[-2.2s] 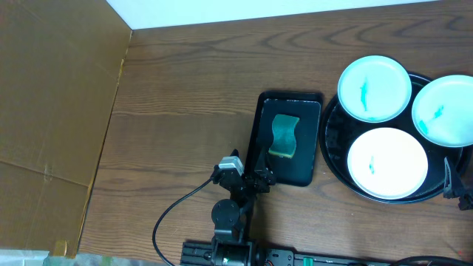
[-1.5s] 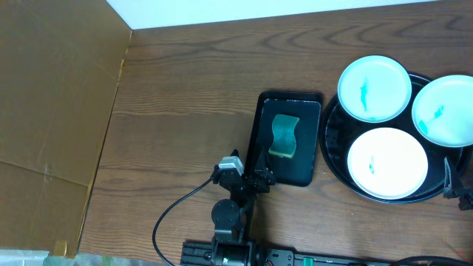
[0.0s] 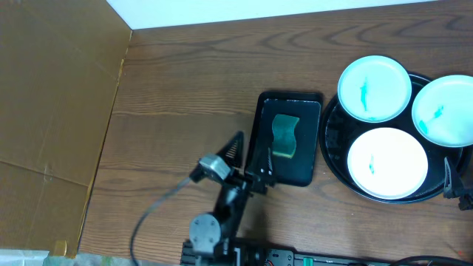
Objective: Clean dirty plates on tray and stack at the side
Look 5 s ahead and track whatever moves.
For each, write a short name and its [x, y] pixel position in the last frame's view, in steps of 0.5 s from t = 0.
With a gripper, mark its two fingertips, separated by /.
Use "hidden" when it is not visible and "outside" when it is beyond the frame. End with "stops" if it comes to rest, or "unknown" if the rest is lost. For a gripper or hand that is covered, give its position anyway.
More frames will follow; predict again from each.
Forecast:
left gripper: [240, 132]/[268, 144] [244, 127]/[272, 136] [248, 122]/[276, 127] [268, 124]/[293, 126] [271, 133]/[296, 133] [272, 136]/[297, 137] [273, 139]/[295, 140] [274, 140]/[291, 140] [273, 139]/[291, 139] [271, 135]/[294, 135] [269, 133]/[296, 133]

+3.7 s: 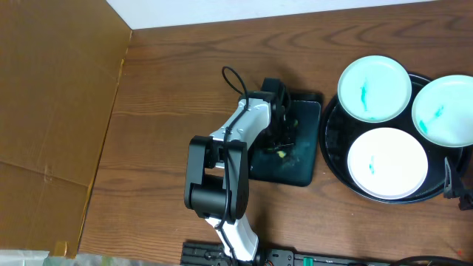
green and yellow sponge: [282, 139] [281, 139] [280, 138] [281, 137] [282, 136] [281, 136] [280, 137] [276, 131] [271, 117] [269, 111] [270, 112]
left gripper: [275, 140]/[290, 140] [272, 137]/[292, 137] [270, 134]/[295, 134] [270, 132]/[296, 132] [270, 130]/[296, 130] [272, 132]/[292, 132] [273, 135]/[286, 136] [270, 130]/[283, 131] [265, 117]/[278, 119] [262, 112]/[276, 113] [262, 114]/[276, 115]

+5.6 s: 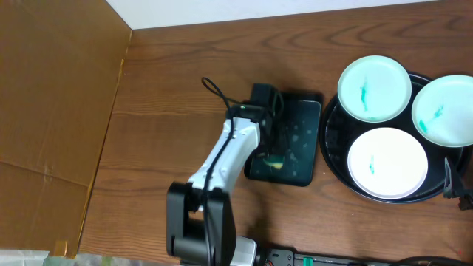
green and yellow sponge: [275, 147] [277, 143] [306, 146] [341, 152] [376, 157] [388, 161] stops
left gripper: [269, 146]/[282, 147] [271, 141]/[285, 143] [299, 144]/[313, 147] [335, 149]/[348, 153] [370, 154]/[383, 159] [380, 158]/[396, 164] [376, 152]/[400, 160] [316, 136]/[344, 145] [263, 130]/[290, 137] [252, 132]/[279, 138] [252, 134]/[279, 139]

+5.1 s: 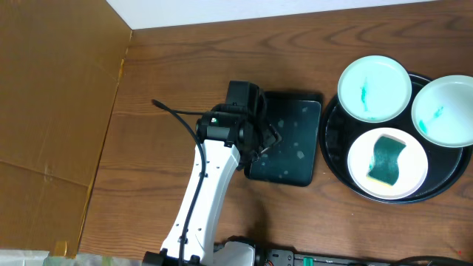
left gripper: [252, 134]/[279, 140] [252, 134]/[279, 140] [252, 134]/[279, 140] [252, 134]/[279, 140] [253, 134]/[280, 140] [263, 138]/[289, 146] [294, 143]/[320, 151] [342, 152]/[368, 162] [362, 157]/[388, 166] [370, 159]/[397, 167] [376, 160]/[398, 167]
right gripper: outside [443, 109]/[467, 96] [405, 142]/[425, 136] [410, 164]/[426, 156] [419, 167]/[424, 161] stops

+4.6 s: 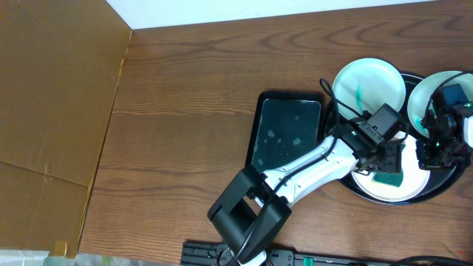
green and yellow sponge: [389, 163] [389, 164] [389, 164] [386, 163] [372, 152] [376, 149] [389, 153] [378, 154] [369, 149] [379, 157] [383, 165]
left gripper: [372, 160]/[399, 168] [377, 160]/[398, 167] [380, 160]/[396, 167] [379, 160]/[392, 166] [367, 149]/[380, 156] [370, 147]/[384, 154] [382, 150]/[395, 157] [373, 151]/[386, 158] [364, 146]/[377, 152] [373, 154]/[386, 160] [377, 162]/[390, 169]

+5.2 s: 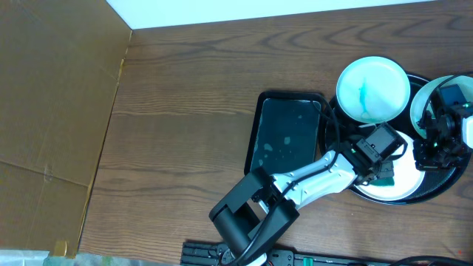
green and yellow sponge: [381, 165] [363, 158] [338, 133] hidden hidden hidden hidden hidden hidden hidden hidden
white plate: [385, 165] [384, 165] [386, 165] [391, 150] [416, 109] [421, 92] [423, 103] [428, 86] hidden hidden hidden
left gripper: [375, 162]/[388, 169] [358, 154]/[370, 163] [333, 129]/[345, 137] [291, 119]/[303, 125] [276, 118]/[290, 122] stops
right gripper: [417, 167]/[421, 163] [416, 168]/[420, 164] [417, 167]/[421, 163] [419, 147]/[423, 143] [441, 103]/[444, 100] [442, 96]/[446, 92] [438, 102]/[441, 98] [458, 84]/[461, 81] outside outside outside

